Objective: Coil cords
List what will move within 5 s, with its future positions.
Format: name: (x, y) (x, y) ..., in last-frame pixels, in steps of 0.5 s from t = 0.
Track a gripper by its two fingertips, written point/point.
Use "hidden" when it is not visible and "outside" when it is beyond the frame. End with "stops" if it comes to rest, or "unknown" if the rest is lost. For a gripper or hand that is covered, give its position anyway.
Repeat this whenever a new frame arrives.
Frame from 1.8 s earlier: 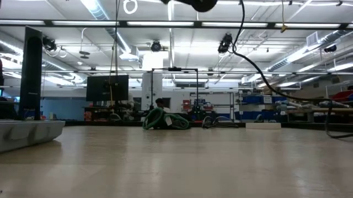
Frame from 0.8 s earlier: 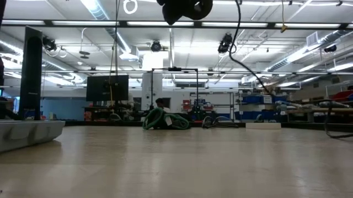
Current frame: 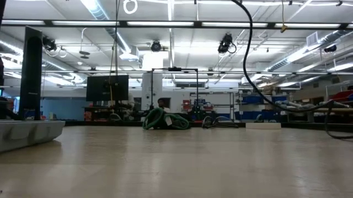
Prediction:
black cord: (251, 83) (256, 84) (274, 79) (283, 78) (292, 77) (298, 76) (300, 76) (299, 76) (298, 76) stops
robot's right gripper: outside outside (219, 9)/(220, 9) (232, 5)/(233, 6) (243, 6)/(244, 7) (252, 8)/(252, 9) (255, 7)/(255, 8) (257, 5)/(257, 9) (260, 5)/(259, 7) (259, 1)/(260, 3) (259, 1)/(260, 3)

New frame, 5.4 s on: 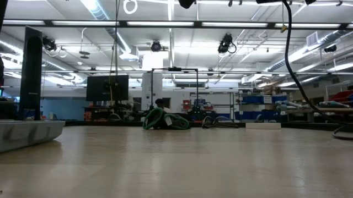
black cord: (292, 74) (290, 55) (285, 59) (280, 62) (276, 61) (271, 61) (260, 74) (259, 84) (256, 74) (254, 74) (252, 81)
robot's left gripper: outside (200, 14)/(200, 14) (195, 23)/(195, 23) (204, 9)/(204, 9) (205, 7)/(205, 7) (197, 24)/(197, 24) (204, 15)/(204, 15) outside (207, 27)/(207, 27) (210, 34)/(210, 34) (216, 25)/(216, 25)

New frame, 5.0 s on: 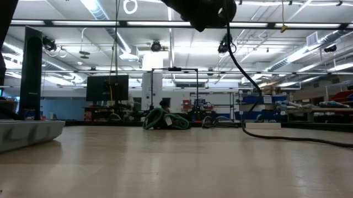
black cord: (252, 81) (254, 85) (254, 89) (254, 93) (309, 103) (315, 136) (267, 93) (278, 92) stops
robot's left gripper: (216, 25)/(216, 25) (224, 7)/(224, 7) (228, 2)/(228, 2) (226, 5)/(226, 5) outside outside outside outside outside stops
robot's right gripper: outside outside outside outside outside (337, 32)/(324, 43) (326, 71)/(324, 72) outside outside outside outside

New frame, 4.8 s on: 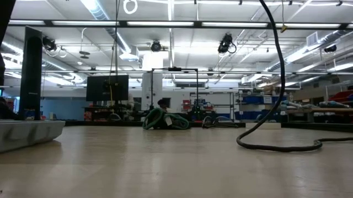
black cord: (282, 92) (278, 92) (273, 92) (273, 92) (274, 91) (266, 91) (278, 91) (277, 89) (271, 89) (288, 91) (272, 90)
robot's left gripper: outside outside outside outside outside outside outside outside outside outside (225, 3)/(225, 3)
robot's right gripper: outside outside outside outside outside outside outside outside outside outside (247, 3)/(248, 3)

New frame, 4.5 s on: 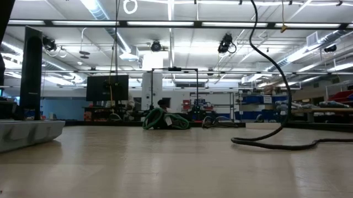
black cord: (288, 91) (272, 90) (256, 90) (263, 87) (267, 85) (270, 86) (285, 85) (301, 77) (293, 56) (271, 58) (255, 58)
robot's left gripper: outside (225, 3)/(225, 3) outside outside outside outside outside (221, 1)/(221, 1) (204, 32)/(204, 32) (200, 39)/(200, 39) (200, 37)/(200, 37)
robot's right gripper: outside (247, 3)/(248, 3) (249, 24)/(250, 25) (250, 47)/(250, 50) (234, 58)/(235, 63) (230, 64)/(230, 66) (239, 59)/(239, 59) (274, 40)/(274, 40) outside outside outside

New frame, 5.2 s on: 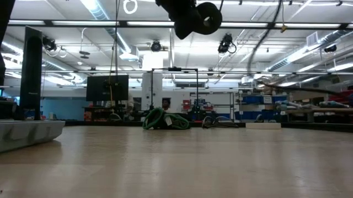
black cord: (252, 58) (231, 61) (238, 69) (254, 64) (252, 67) (245, 71) (239, 75) hidden hidden hidden (221, 96)
robot's left gripper: (202, 33)/(202, 33) (208, 29)/(208, 29) (217, 21)/(217, 21) (203, 42)/(203, 42) (198, 41)/(198, 41) (208, 14)/(208, 14) outside outside outside outside outside
robot's right gripper: outside outside outside outside outside outside outside (321, 36)/(306, 47) outside (342, 45)/(336, 50) (350, 13)/(343, 21)

